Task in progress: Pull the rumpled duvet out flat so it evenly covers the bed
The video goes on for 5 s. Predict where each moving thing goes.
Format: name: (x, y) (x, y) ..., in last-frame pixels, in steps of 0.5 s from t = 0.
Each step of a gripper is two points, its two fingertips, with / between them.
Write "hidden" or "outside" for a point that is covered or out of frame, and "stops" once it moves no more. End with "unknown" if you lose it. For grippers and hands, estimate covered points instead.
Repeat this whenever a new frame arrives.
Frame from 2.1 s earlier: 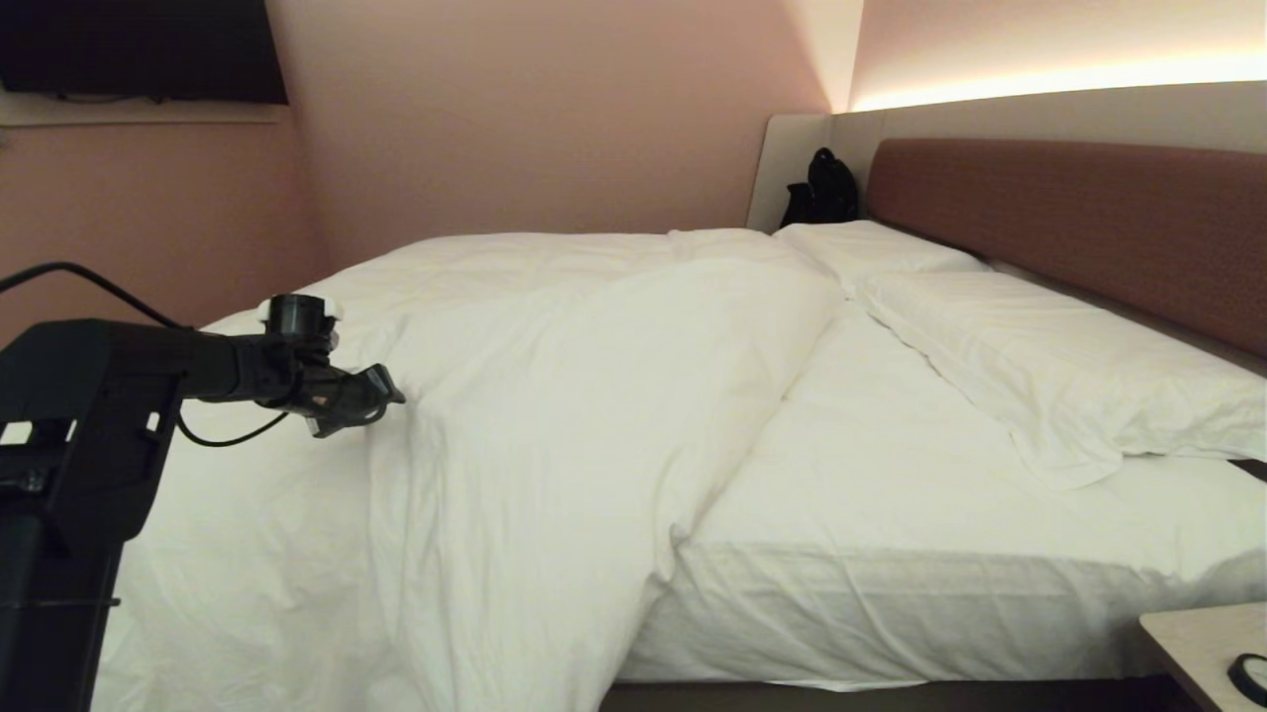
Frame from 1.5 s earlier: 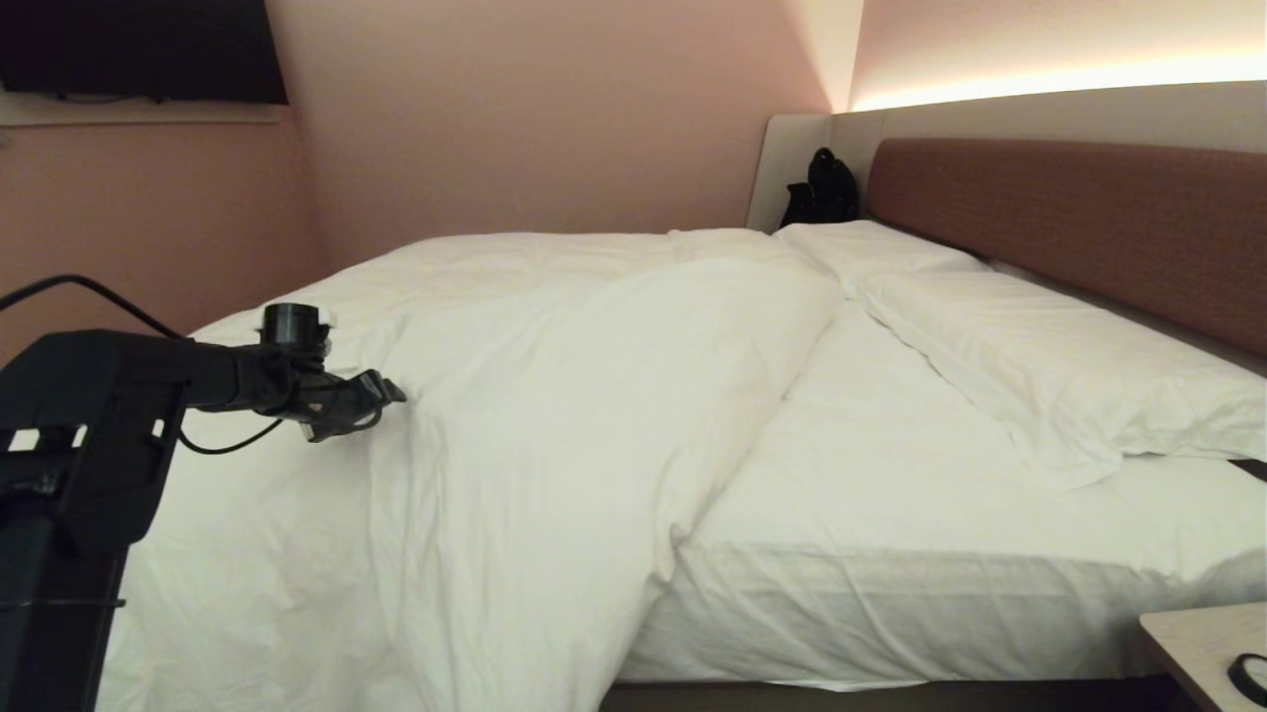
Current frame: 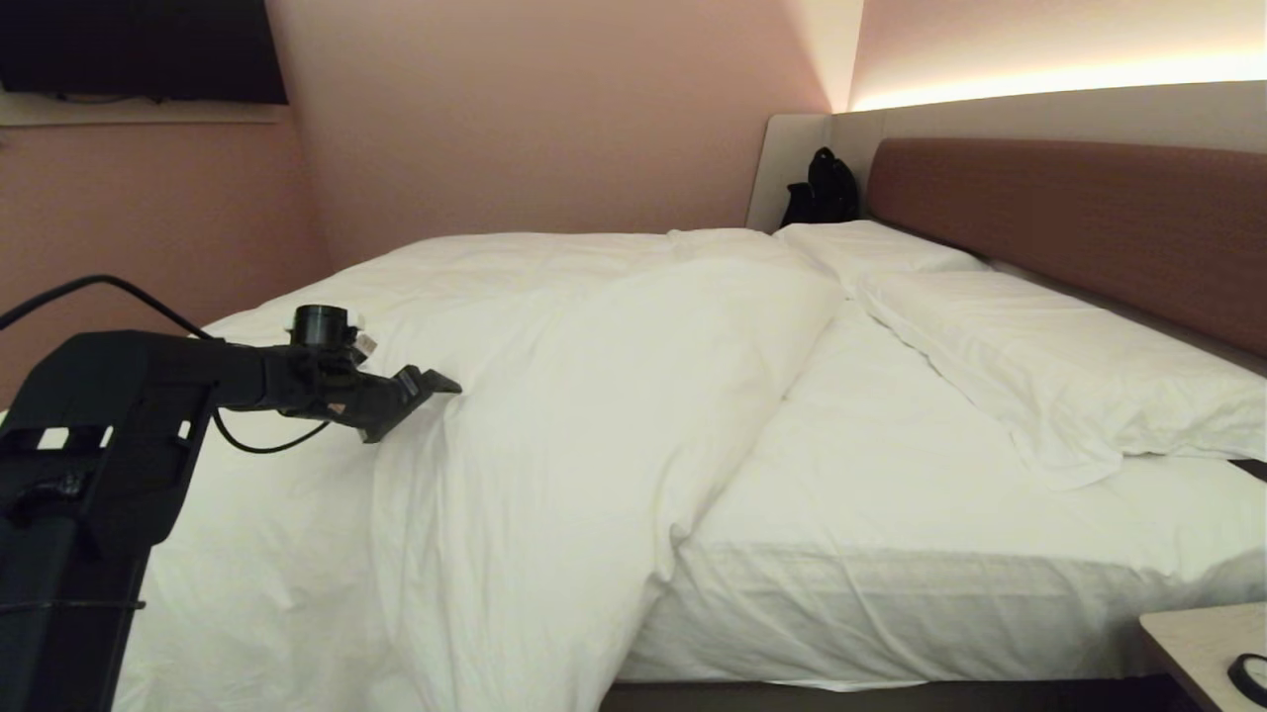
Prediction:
robot's left gripper: (414, 430)/(464, 388) (431, 428)/(474, 381) (448, 420)/(487, 369) (457, 423)/(496, 371) (458, 426)/(498, 374) (458, 426)/(498, 374) (466, 417)/(490, 386) (480, 402)/(482, 400) (494, 402)/(496, 400) (522, 419)/(525, 416) (540, 407)/(542, 404)

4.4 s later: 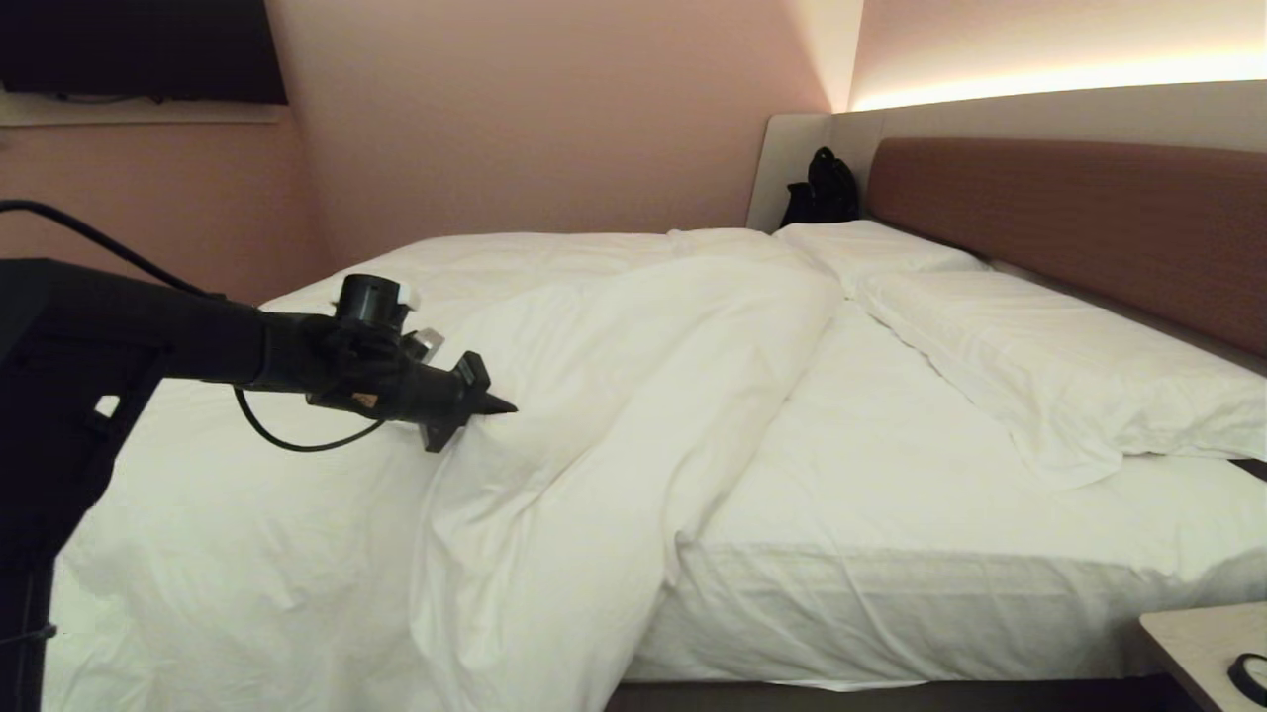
white duvet: (432, 471) (433, 472) (434, 473) (436, 475) (438, 476) (443, 477) (452, 478) (459, 480) (466, 482) stops
robot's left gripper: (517, 416)/(519, 413) (536, 408)/(538, 405) (551, 431)/(554, 428) (585, 458)/(589, 455) (643, 461)/(647, 458) (644, 479)/(670, 453) (638, 498)/(700, 435) (661, 576)/(763, 493) outside/(710, 652) outside/(675, 706) (512, 516)/(599, 399)

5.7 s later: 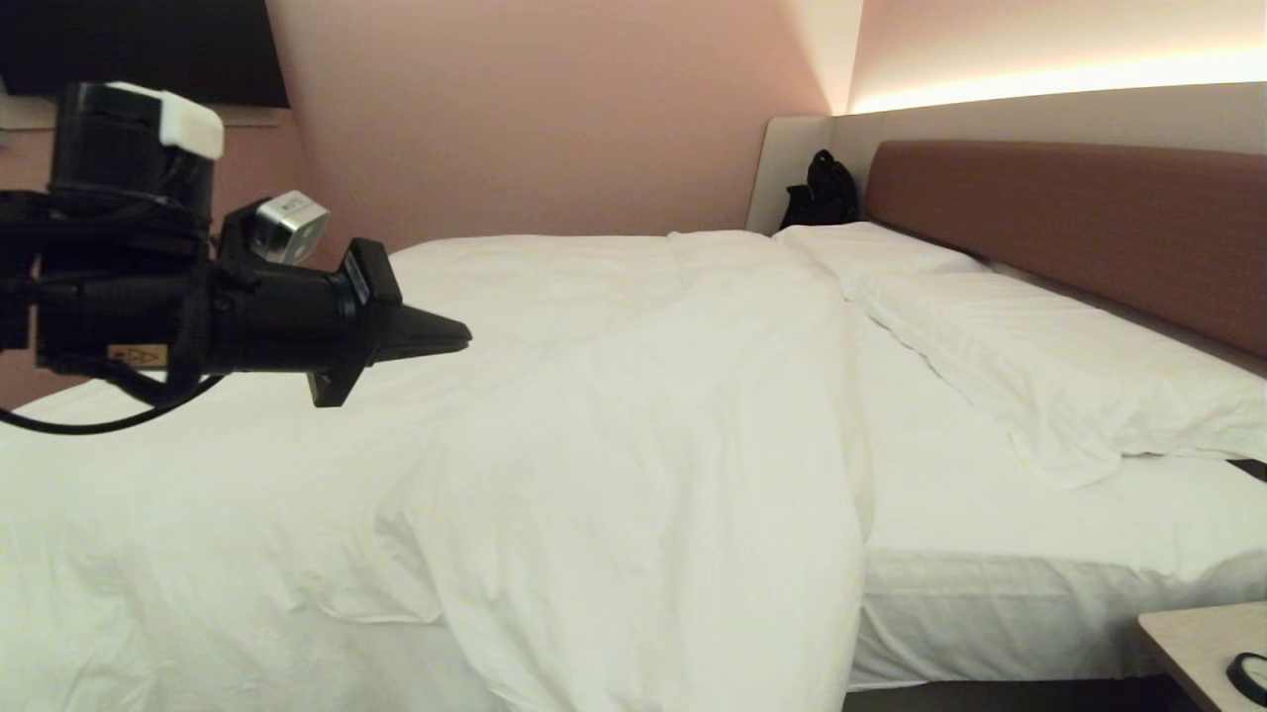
robot's left gripper: (457, 341)/(467, 328) (433, 410)/(435, 408) (409, 491)/(411, 489) (400, 491)/(403, 490) (400, 480)/(402, 480) (347, 475)/(389, 465) (360, 464)/(414, 464) (387, 472)/(438, 481) (375, 462)/(429, 474) (368, 460)/(424, 475) (398, 491)/(448, 509)

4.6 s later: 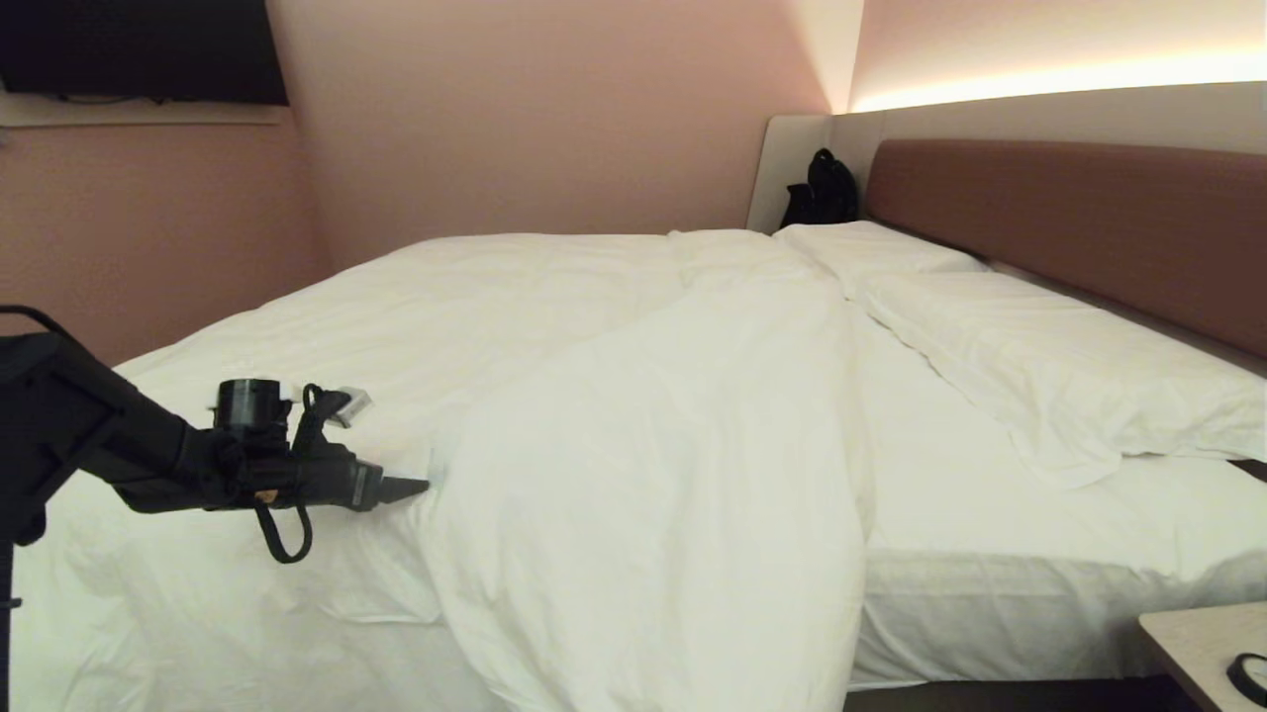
robot's left gripper: (374, 469)/(429, 485) (402, 495)/(451, 513) (415, 489)/(459, 510) (431, 499)/(474, 522) (456, 510)/(498, 537) (458, 518)/(501, 544) (461, 522)/(500, 545) (483, 524)/(488, 527) (486, 514)/(488, 515) (500, 523)/(502, 525) (517, 539)/(519, 540)

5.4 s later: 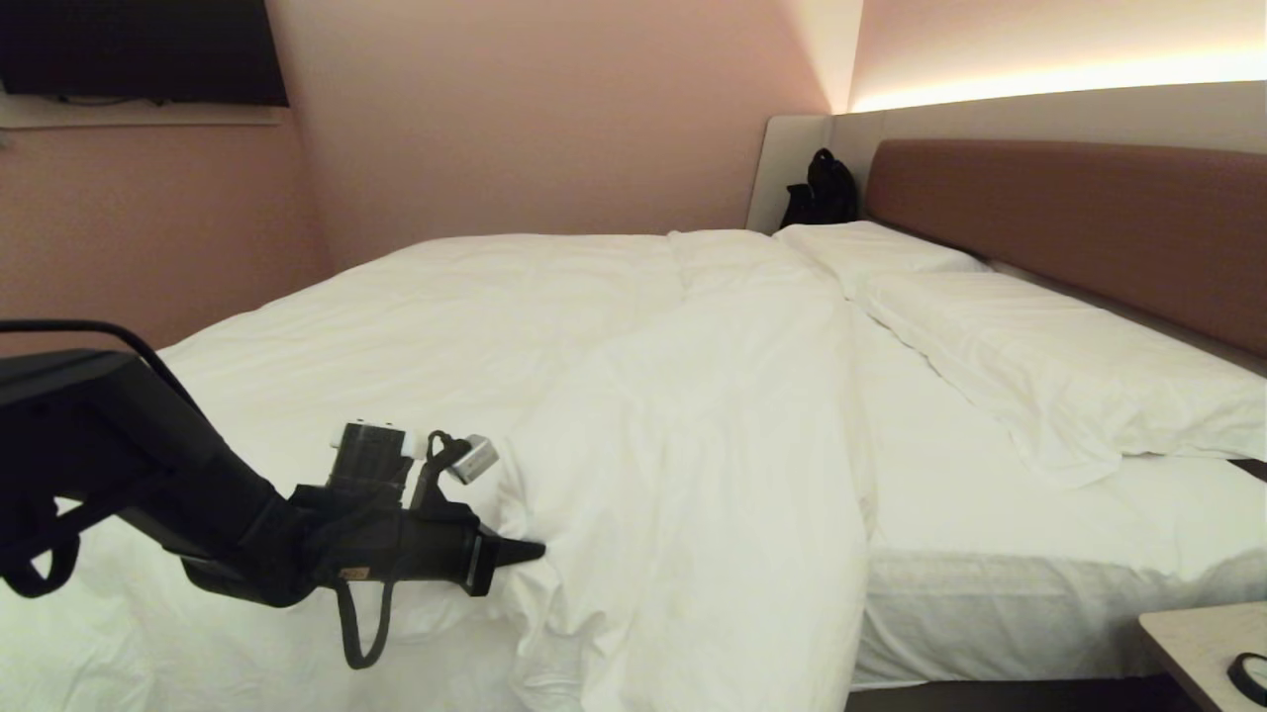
robot's left gripper: (540, 549)/(542, 550) (566, 532)/(568, 533) (588, 528)/(590, 528) (607, 524)/(610, 523) (621, 524)/(624, 523) (632, 533)/(635, 532) (634, 537)/(637, 535) (634, 536)/(637, 535) (620, 541)/(653, 528) (603, 521)/(657, 495) (588, 529)/(651, 500)

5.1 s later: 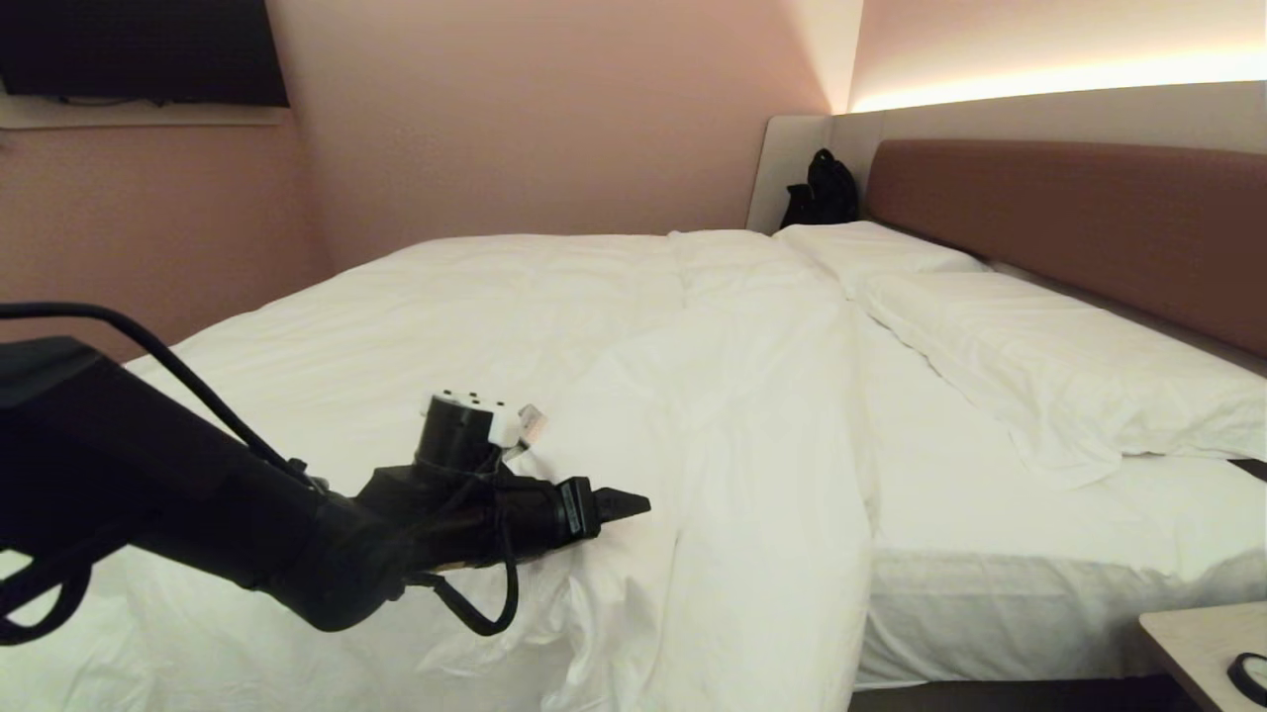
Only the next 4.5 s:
robot's left gripper: (582, 526)/(648, 500) (567, 525)/(638, 498) (549, 513)/(623, 490) (534, 499)/(611, 478) (511, 477)/(592, 460) (512, 474)/(593, 457) (519, 457)/(599, 439) (528, 445)/(606, 428) (528, 433)/(606, 416) (527, 410)/(581, 397)

